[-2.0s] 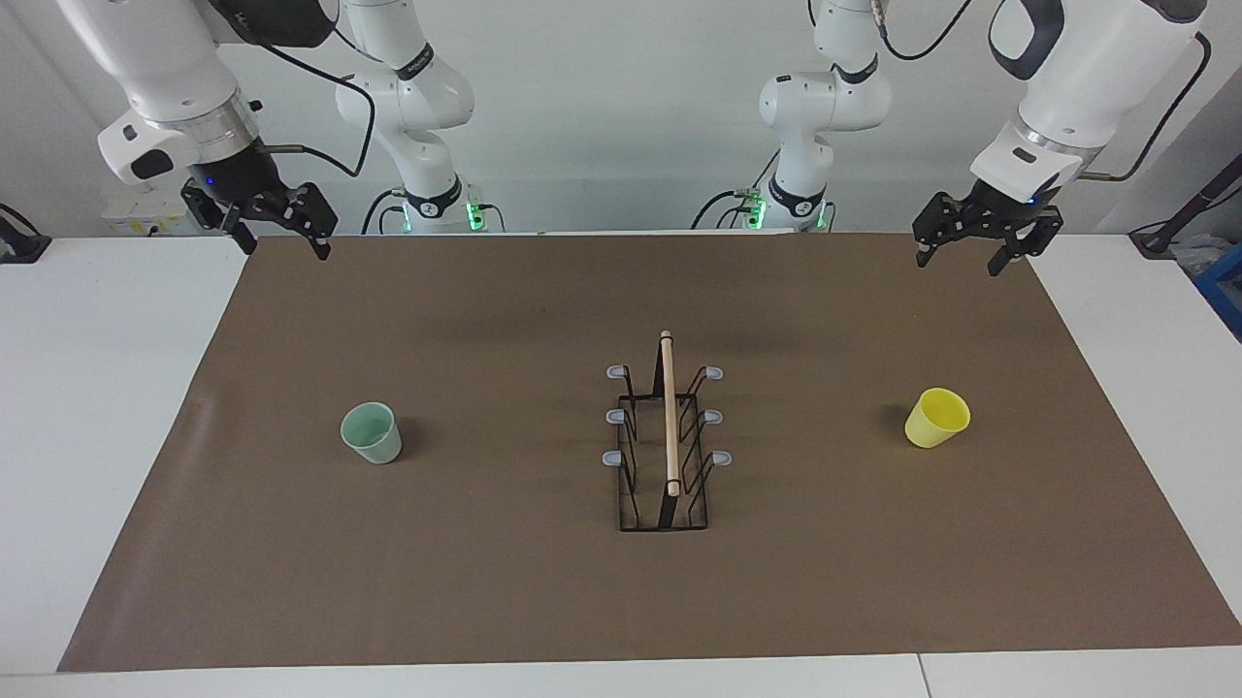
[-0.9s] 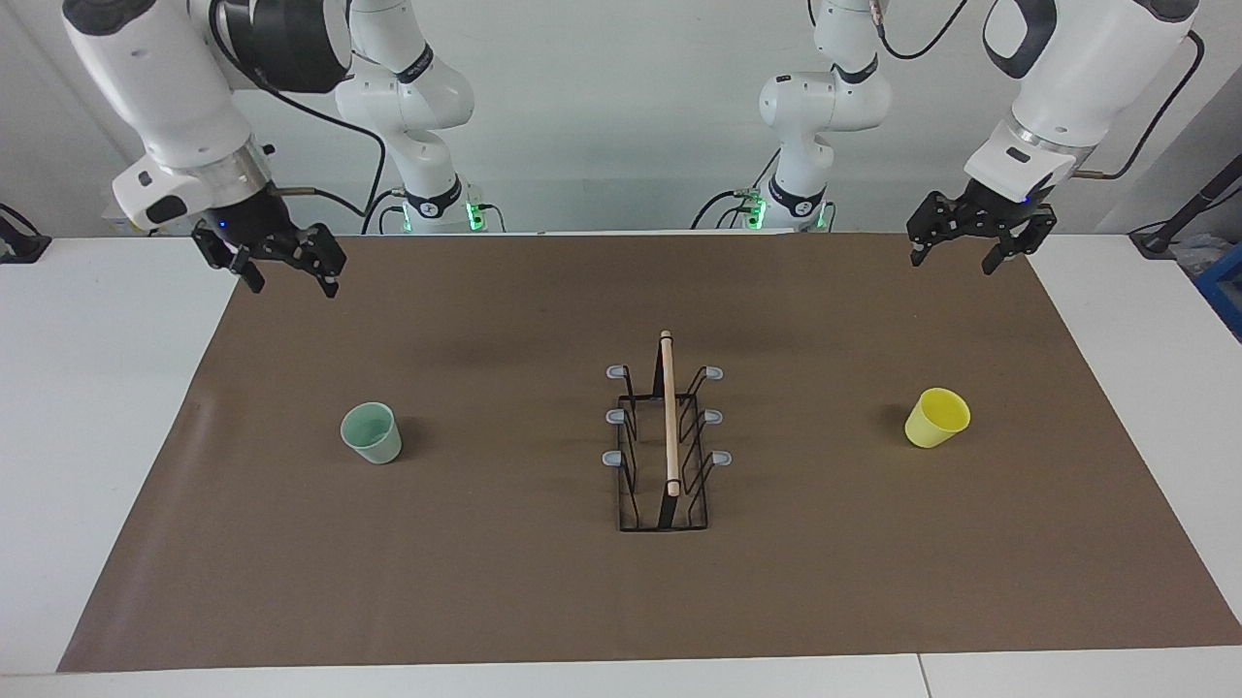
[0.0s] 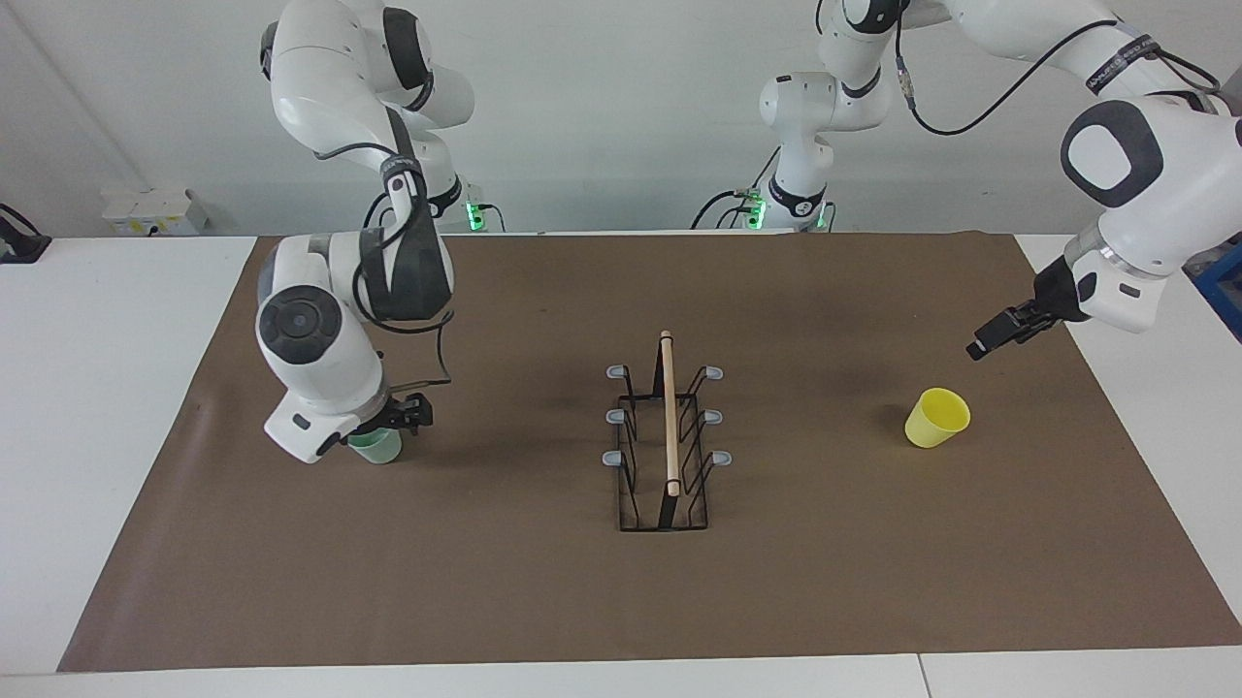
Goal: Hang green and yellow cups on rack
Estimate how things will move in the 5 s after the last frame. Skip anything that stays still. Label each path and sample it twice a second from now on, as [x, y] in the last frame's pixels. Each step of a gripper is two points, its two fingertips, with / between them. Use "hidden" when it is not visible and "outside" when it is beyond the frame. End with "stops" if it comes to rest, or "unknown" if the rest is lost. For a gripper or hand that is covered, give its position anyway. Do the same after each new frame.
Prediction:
green cup: [371, 432] hidden [371, 432] [371, 432] [371, 432] [367, 435] [362, 436] [370, 438] [411, 434] [467, 423] [494, 399]
yellow cup: [935, 417] [935, 417] [935, 417] [935, 417] [935, 417] [935, 417] [932, 414] [926, 409] [928, 393] [935, 370] [888, 365]
robot's left gripper: [978, 354]/[1017, 338] [1014, 411]/[1020, 374] [1052, 462]/[1021, 413] [1032, 462]/[995, 416] [1004, 451]/[968, 407] [966, 444]/[926, 404] [947, 446]/[906, 407] [935, 435]/[902, 405] [952, 424]/[920, 399] [945, 400]/[922, 371] [891, 388]/[889, 361]
robot's right gripper: [348, 438]/[412, 430] [366, 464]/[416, 430] [386, 471]/[409, 425] [382, 465]/[397, 419] [379, 467]/[391, 421] [371, 470]/[382, 424] [364, 466]/[371, 433] [371, 469]/[388, 438] [406, 463]/[433, 435] [451, 447]/[484, 417] [484, 424]/[521, 393]

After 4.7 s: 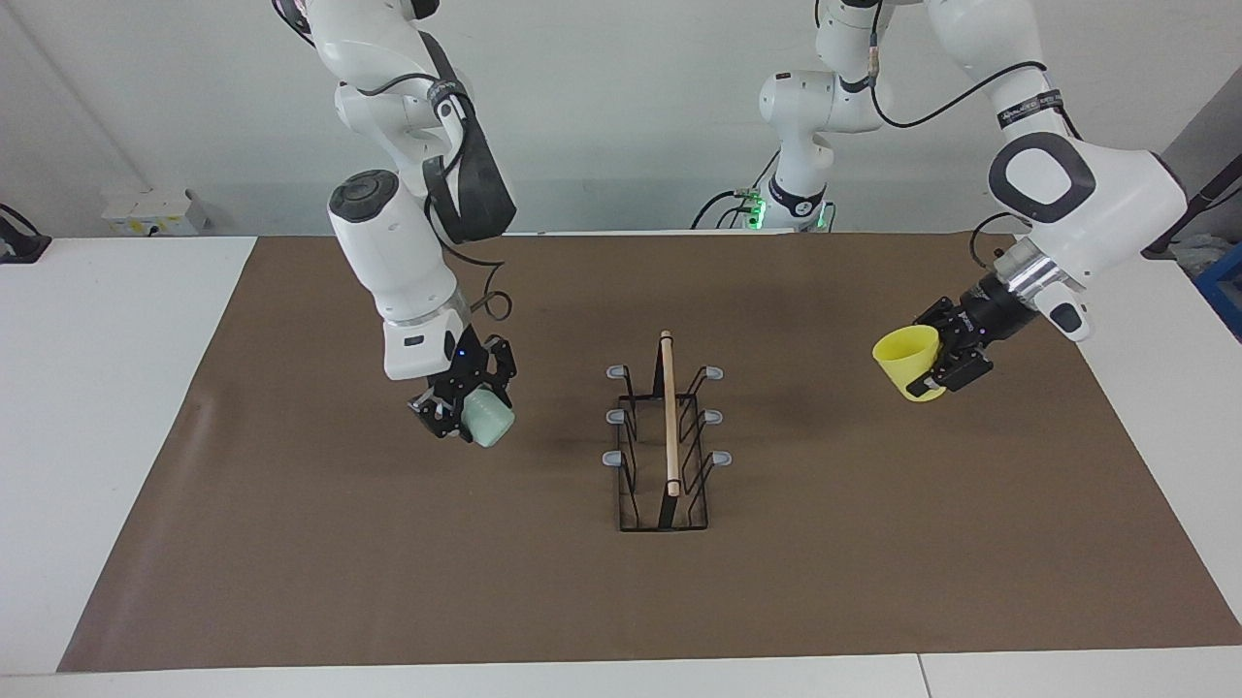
green cup: [483, 415] [503, 386] [524, 361] [544, 349] [544, 337] [564, 331] [577, 331] [592, 341] [610, 348] [620, 352] [618, 360]
yellow cup: [910, 363] [870, 367] [828, 373] [779, 381] [752, 375] [737, 369] [729, 366] [716, 374] [703, 385] stops
robot's left gripper: [916, 391]/[904, 363] [864, 383]/[872, 357] [823, 394]/[843, 372] [765, 399]/[796, 383] [739, 395]/[769, 381] [730, 392]/[761, 378] [721, 388]/[752, 374] [713, 391]/[744, 378] [699, 388]/[742, 371] [714, 394]/[762, 374] [751, 398]/[807, 381]
robot's right gripper: [467, 439]/[502, 409] [496, 406]/[533, 371] [513, 397]/[551, 357] [538, 377]/[572, 335] [547, 366]/[577, 323] [565, 359]/[591, 316] [582, 364]/[607, 321] [595, 364]/[617, 320] [612, 375]/[631, 333] [624, 375]/[643, 334] [621, 381]/[641, 342]

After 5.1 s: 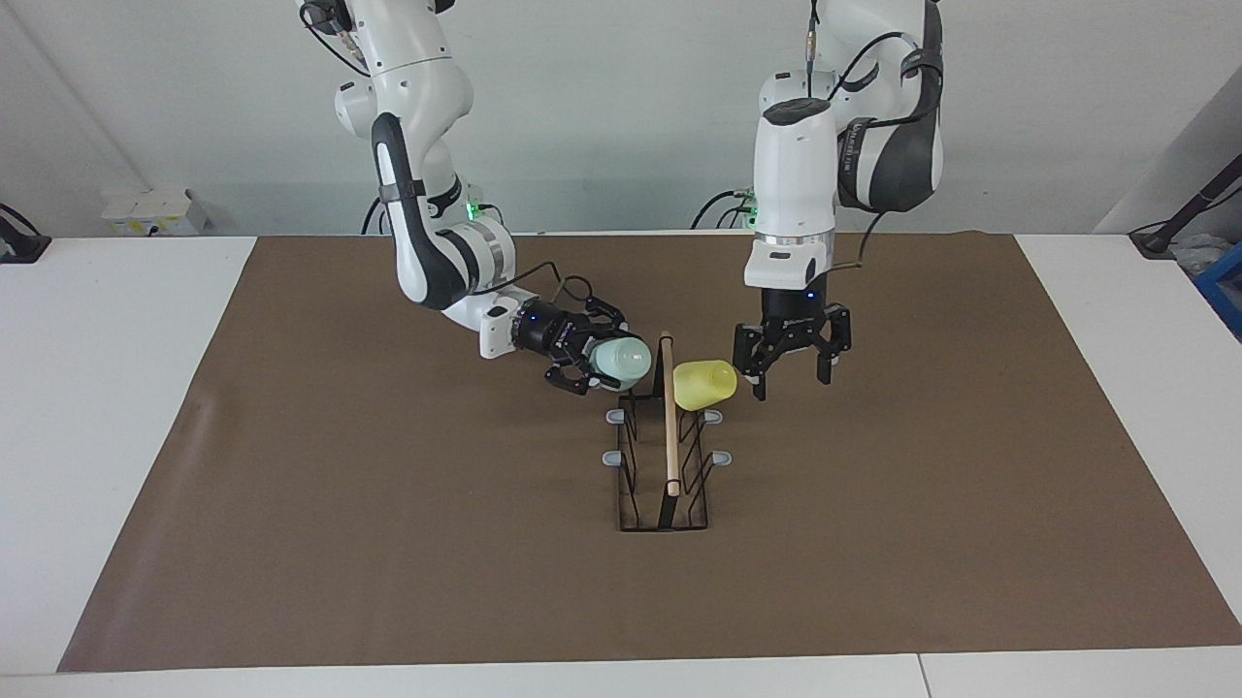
green cup: [619, 361] [619, 377] [619, 386] stops
robot's left gripper: [765, 397]/[824, 381] [842, 374]/[907, 370] [896, 351]/[962, 355] [921, 307]/[988, 313] [921, 273]/[988, 279] [926, 271]/[994, 278] [927, 270]/[994, 277] [921, 270]/[989, 276] [927, 271]/[995, 275] stops
robot's right gripper: [621, 383]/[641, 345] [615, 395]/[640, 350] [608, 399]/[637, 347] [532, 404]/[569, 354] [454, 420]/[492, 369] [379, 440]/[425, 393] [334, 442]/[393, 401] [295, 392]/[368, 368] [283, 307]/[360, 305] [245, 266]/[319, 272] [293, 268]/[360, 271]

